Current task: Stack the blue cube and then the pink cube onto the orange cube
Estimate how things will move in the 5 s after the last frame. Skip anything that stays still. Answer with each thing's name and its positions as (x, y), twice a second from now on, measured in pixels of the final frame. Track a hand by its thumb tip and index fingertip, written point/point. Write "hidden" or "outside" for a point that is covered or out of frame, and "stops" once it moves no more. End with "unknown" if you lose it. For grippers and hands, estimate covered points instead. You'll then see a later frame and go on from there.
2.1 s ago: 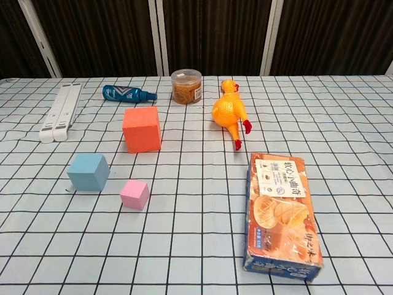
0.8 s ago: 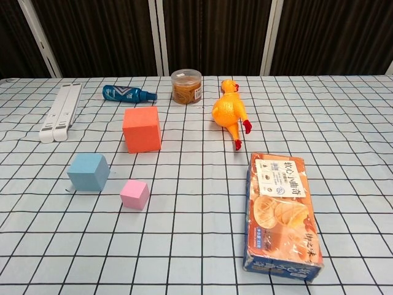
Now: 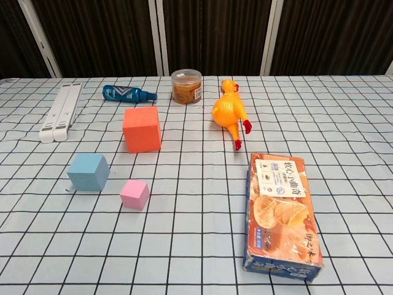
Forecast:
blue cube: (89, 172) (89, 172) (89, 172) (89, 172) (89, 172) (83, 176) (83, 165) (93, 90) (111, 74) (133, 86) (128, 95)
robot hand with orange fingertips: outside outside (20, 155)/(55, 114) (52, 177)/(81, 139) (72, 184)/(96, 153) (72, 187)/(88, 161) (74, 175)/(88, 149) (84, 100)/(95, 72) (106, 82)/(109, 58) (128, 93)/(132, 71) (123, 102)/(131, 81)

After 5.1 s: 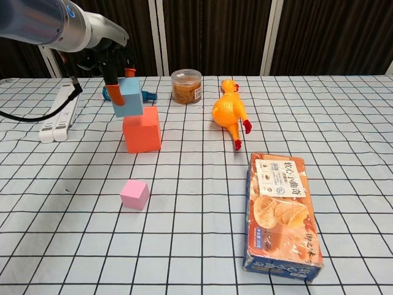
blue cube: (127, 97) (125, 97) (126, 102) (131, 104) (133, 104) (134, 105) (134, 105) (133, 105) (136, 105) (137, 100) (133, 93)
robot hand with orange fingertips: (122, 104)/(130, 82) (120, 104)/(128, 82) (121, 109)/(128, 88) (126, 111)/(132, 90) (129, 111)/(135, 90) (130, 112)/(136, 91) (130, 112)/(136, 91) (129, 112)/(135, 91) (132, 111)/(138, 92) (133, 102)/(140, 88) (128, 95)/(138, 79)

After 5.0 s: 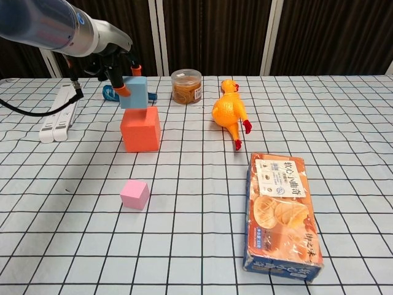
blue cube: (133, 93) (135, 97) (135, 100) (136, 103) (135, 102) (132, 102) (133, 103) (133, 103) (132, 106) stops
robot hand with orange fingertips: (128, 95)/(138, 79) (130, 99)/(139, 84) (131, 102)/(140, 87) (132, 106)/(140, 90) (131, 104)/(140, 89) (127, 104)/(138, 88) (129, 105)/(139, 88) (131, 104)/(140, 87) (129, 103)/(140, 84) (117, 104)/(130, 85) (109, 111)/(123, 91)

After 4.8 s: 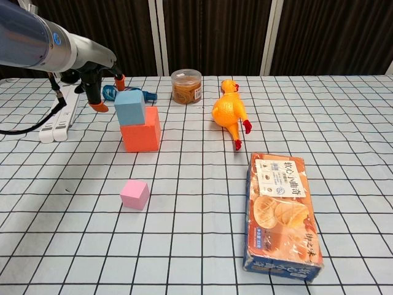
robot hand with orange fingertips: (107, 110)/(121, 90) (112, 114)/(126, 93) (120, 115)/(131, 96) (119, 109)/(129, 92) (121, 107)/(131, 90) (125, 111)/(134, 94) (126, 111)/(138, 91) (121, 108)/(135, 85) (112, 90)/(137, 61) (95, 126)/(134, 91) (91, 184)/(126, 151)

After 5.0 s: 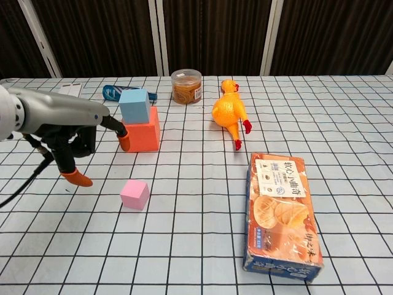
robot hand with orange fingertips: (91, 184)/(126, 151) (100, 185)/(130, 158) (95, 195)/(132, 159) (99, 203)/(143, 155) (109, 210)/(147, 169) (120, 204)/(147, 178) (120, 204)/(144, 181) (119, 203)/(142, 181) (122, 199)/(142, 179) (123, 199)/(142, 181) (123, 199)/(141, 183)

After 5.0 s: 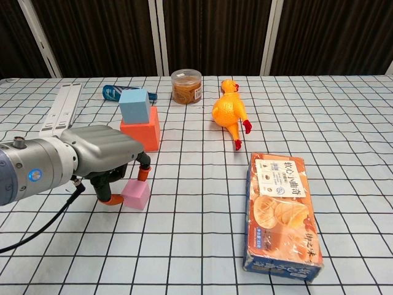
pink cube: (136, 194) (134, 193) (133, 164) (137, 110) (133, 68) (126, 64) (124, 72) (121, 80) (126, 85) stops
robot hand with orange fingertips: (123, 199)/(141, 183) (122, 196)/(139, 181) (121, 167)/(135, 152) (126, 112)/(137, 98) (124, 70)/(130, 56) (117, 65)/(124, 52) (116, 72)/(124, 60) (113, 80)/(121, 68) (118, 85)/(125, 74) stops

